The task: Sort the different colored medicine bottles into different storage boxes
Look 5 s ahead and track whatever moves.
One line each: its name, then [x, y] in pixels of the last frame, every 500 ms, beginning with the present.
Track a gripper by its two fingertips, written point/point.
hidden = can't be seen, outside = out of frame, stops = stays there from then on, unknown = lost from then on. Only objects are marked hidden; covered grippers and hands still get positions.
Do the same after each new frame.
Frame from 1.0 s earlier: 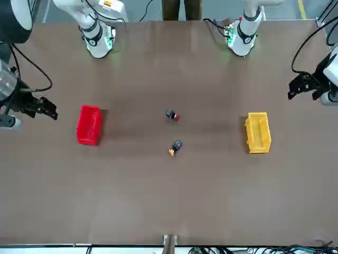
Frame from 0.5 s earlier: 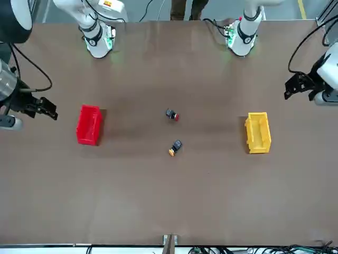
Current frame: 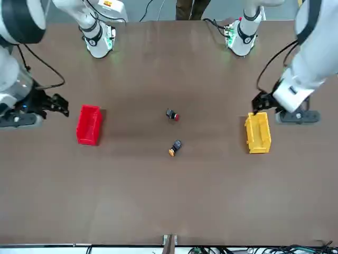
dark bottle with yellow cap: [175, 148] [175, 148] [175, 148] hidden hidden hidden hidden hidden [231, 148] [256, 127] [259, 127]
left gripper: [68, 116]/[69, 112] [107, 116]/[110, 109] [121, 123]/[126, 120] [130, 125]/[136, 125] [141, 123]/[147, 123] [150, 121]/[156, 122] [153, 119]/[158, 120] [155, 117]/[160, 119] [158, 117]/[164, 117] [165, 119]/[172, 116] [167, 119]/[174, 115]
right gripper: [255, 114]/[253, 109] [220, 130]/[217, 125] [189, 141]/[192, 141] [176, 145]/[181, 148] [174, 146]/[180, 149] [175, 147]/[182, 150] [192, 150]/[198, 153] [208, 153]/[214, 155] [228, 149]/[234, 150] [252, 129]/[259, 128] [255, 128]/[262, 127]

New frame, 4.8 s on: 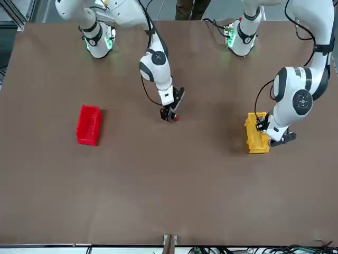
dark bottle with red cap: [172, 115] [172, 115] [173, 115] [165, 120] [137, 124] [95, 121] [81, 121] [82, 122] [85, 122] [89, 121] [91, 120]
dark bottle with yellow cap: [260, 124] [257, 130] [255, 131] stops
left gripper: [166, 120]/[174, 115] [167, 119]/[174, 114] [169, 118]/[175, 113] [162, 122]/[168, 118] [134, 125]/[141, 121] [93, 122]/[99, 119] [79, 122]/[85, 118] [79, 123]/[85, 119] [81, 124]/[86, 120] [82, 125]/[85, 121] [76, 123]/[78, 118]
right gripper: [257, 127]/[264, 126] [253, 130]/[260, 129] [270, 133]/[271, 129] [288, 126]/[286, 121] [297, 113]/[296, 108] [295, 106]/[293, 101] stops

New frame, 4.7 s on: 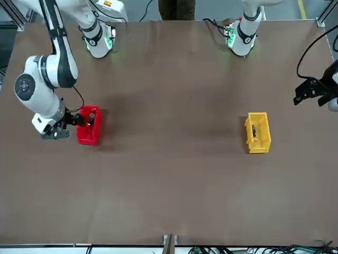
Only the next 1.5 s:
left gripper: [82, 126]/[84, 121] [71, 121]/[73, 117] [61, 117]/[62, 112] [50, 112]/[51, 107]

